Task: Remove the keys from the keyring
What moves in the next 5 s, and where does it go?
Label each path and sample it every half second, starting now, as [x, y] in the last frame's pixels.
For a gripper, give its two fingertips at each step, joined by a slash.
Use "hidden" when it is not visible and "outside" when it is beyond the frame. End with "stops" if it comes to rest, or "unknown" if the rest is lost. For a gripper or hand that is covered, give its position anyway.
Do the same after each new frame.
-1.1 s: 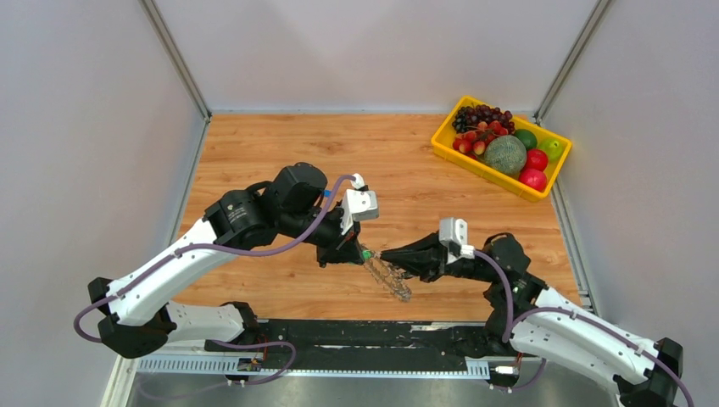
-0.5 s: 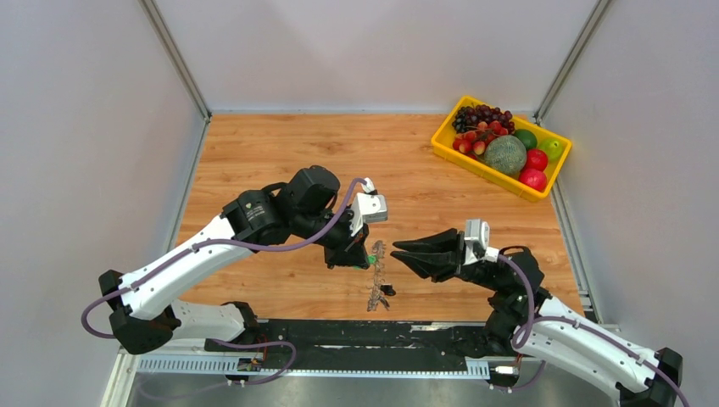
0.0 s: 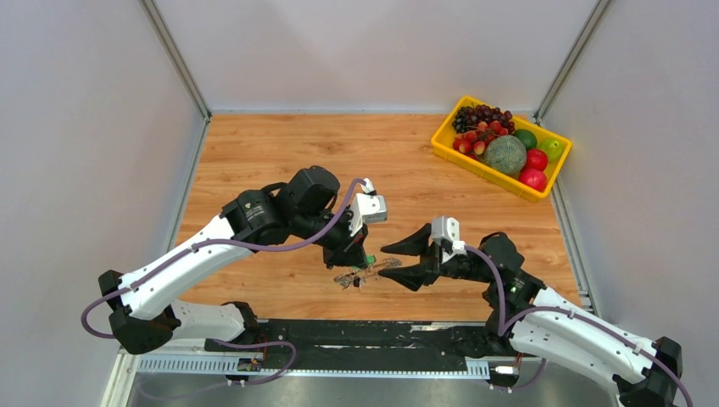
large metal keyring with small loops: [367, 272] [369, 278] [367, 278] [371, 281] [383, 263] [395, 245] [413, 237] [420, 235] [403, 212] [405, 193] [413, 194]
key with green tag: [370, 260] [370, 257] [369, 258] [366, 256] [359, 236] [351, 215] hidden [310, 192] stops
robot's left gripper: [367, 266]/[367, 266] [366, 263]/[366, 263] [366, 263]/[366, 263] [365, 264]/[365, 264] [366, 266]/[366, 266] [350, 225]/[350, 225] [318, 171]/[318, 171] [287, 169]/[318, 171] [279, 178]/[312, 180] [277, 173]/[310, 176] [277, 173]/[310, 176]
robot's right gripper: [378, 271]/[380, 250] [380, 273]/[381, 255] [374, 272]/[375, 255] [367, 263]/[368, 262] [391, 256]/[391, 256] [407, 234]/[407, 234] [421, 232]/[421, 232] [420, 222]/[420, 222] [401, 199]/[401, 199] [413, 172]/[413, 172] [429, 182]/[440, 184]

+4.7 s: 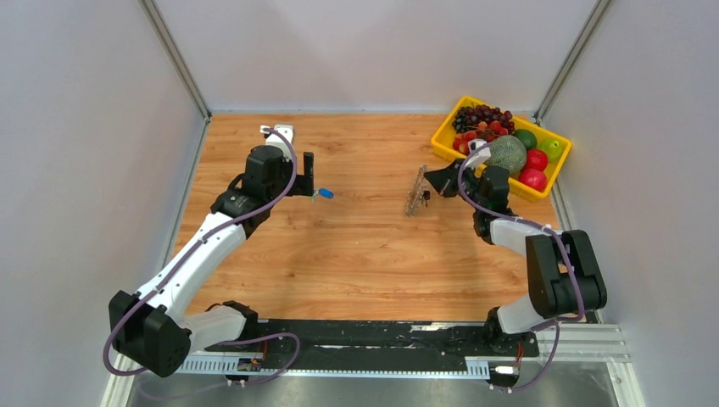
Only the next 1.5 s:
robot's left gripper: [277, 173]/[310, 176] [273, 171]/[307, 173] [256, 171]/[290, 163] [226, 164]/[260, 154]
robot's right gripper: [425, 173]/[425, 173] [432, 179]/[452, 186] [453, 149]/[481, 157] [479, 141]/[512, 142]

